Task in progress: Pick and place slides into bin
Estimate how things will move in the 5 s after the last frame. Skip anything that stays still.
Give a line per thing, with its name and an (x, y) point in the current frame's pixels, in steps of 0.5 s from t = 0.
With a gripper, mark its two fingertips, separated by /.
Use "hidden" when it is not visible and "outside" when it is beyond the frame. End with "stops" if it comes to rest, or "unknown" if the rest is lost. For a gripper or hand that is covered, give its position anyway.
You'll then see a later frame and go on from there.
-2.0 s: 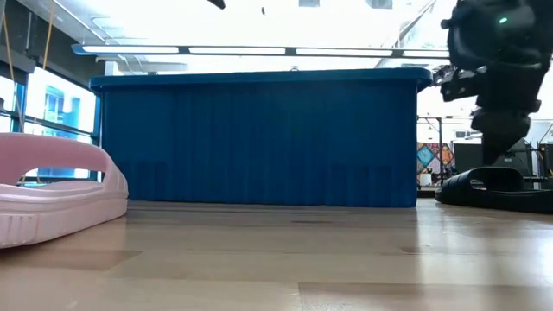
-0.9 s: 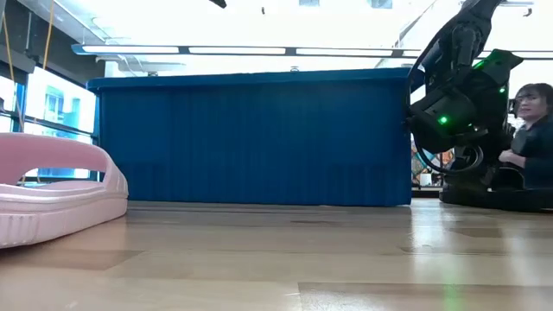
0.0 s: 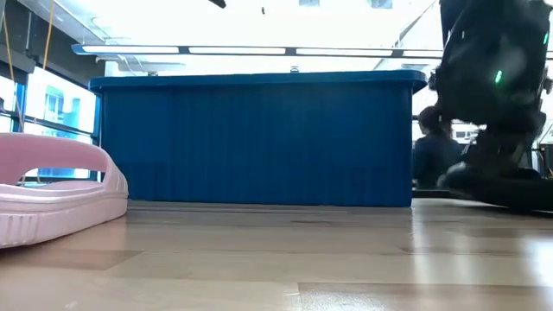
black slide sandal: (501, 187) (480, 97) (432, 68) (384, 40) (333, 49) (296, 75) hidden hidden hidden hidden hidden
left gripper: (222, 9)/(225, 7) (222, 9)/(225, 7) (222, 8)/(225, 7) (223, 8)/(226, 6) (223, 8)/(226, 6) (223, 8)/(226, 7) (222, 9)/(225, 8) (220, 10)/(223, 9) (210, 16)/(213, 14) outside outside
right gripper: (473, 176)/(480, 175) (501, 54)/(510, 50) (441, 37)/(450, 34) (382, 20)/(390, 18) (321, 39)/(329, 39) (289, 74)/(296, 74) (283, 102)/(292, 102) (278, 104)/(296, 104) (280, 54)/(291, 57) outside outside

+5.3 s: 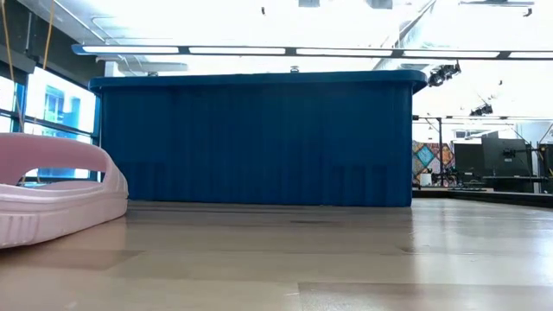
pink slide sandal: (54, 190) (54, 190) (54, 190) (54, 190) (53, 193) (49, 192) (51, 183) (57, 171) (154, 112) (250, 53) (308, 17)
left gripper: outside outside outside (37, 122)/(73, 119) (37, 159)/(67, 151) (38, 170)/(61, 161) (48, 160)/(65, 151) (66, 143)/(74, 135) outside outside outside

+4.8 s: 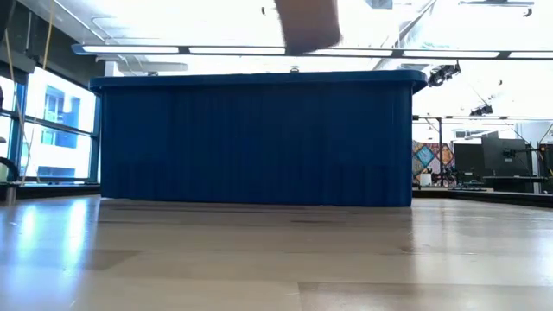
left gripper: outside outside (281, 104)/(287, 102) (277, 109)/(289, 107) (281, 99)/(294, 97) (290, 80)/(299, 77) (297, 65)/(303, 61) (296, 67)/(302, 63) (299, 62)/(306, 58) stops

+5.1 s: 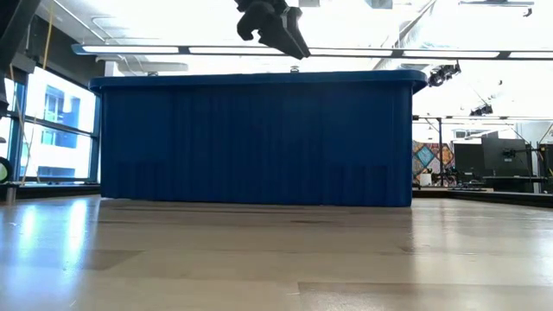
right gripper: outside outside outside outside outside outside (479, 183)/(483, 178) (491, 171)/(486, 169) (517, 156)/(512, 159) (515, 175)/(513, 165) (513, 194)/(515, 172)

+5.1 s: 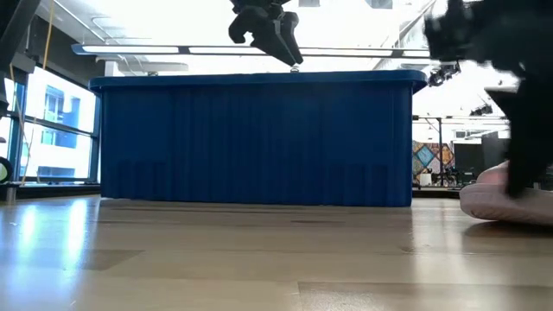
pink slide with white stripes: (517, 194) (512, 197) (510, 193) (443, 124) (365, 54) (322, 11) (327, 17) hidden hidden hidden hidden
right gripper: (512, 198)/(515, 173) (504, 213)/(506, 188) (505, 204)/(508, 181) (412, 74)/(420, 64) outside outside outside (261, 78)/(266, 76) (256, 97)/(266, 96) (248, 100)/(264, 101) (267, 66)/(277, 63)

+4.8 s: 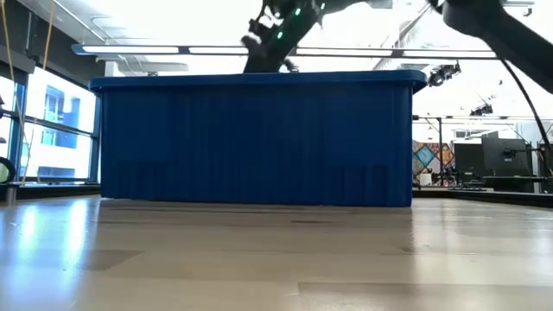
left gripper: outside outside outside outside outside (105, 3)/(100, 2) (110, 6)/(105, 3) (108, 5)/(103, 3) (106, 8)/(101, 7) (118, 28)/(113, 26) (129, 49)/(124, 45)
right gripper: (242, 85)/(261, 86) (304, 39)/(302, 28) outside outside outside (440, 2)/(444, 0) (443, 15)/(449, 12) (452, 22)/(458, 19) (459, 29)/(464, 27) (456, 31)/(461, 28) (453, 33)/(458, 30)

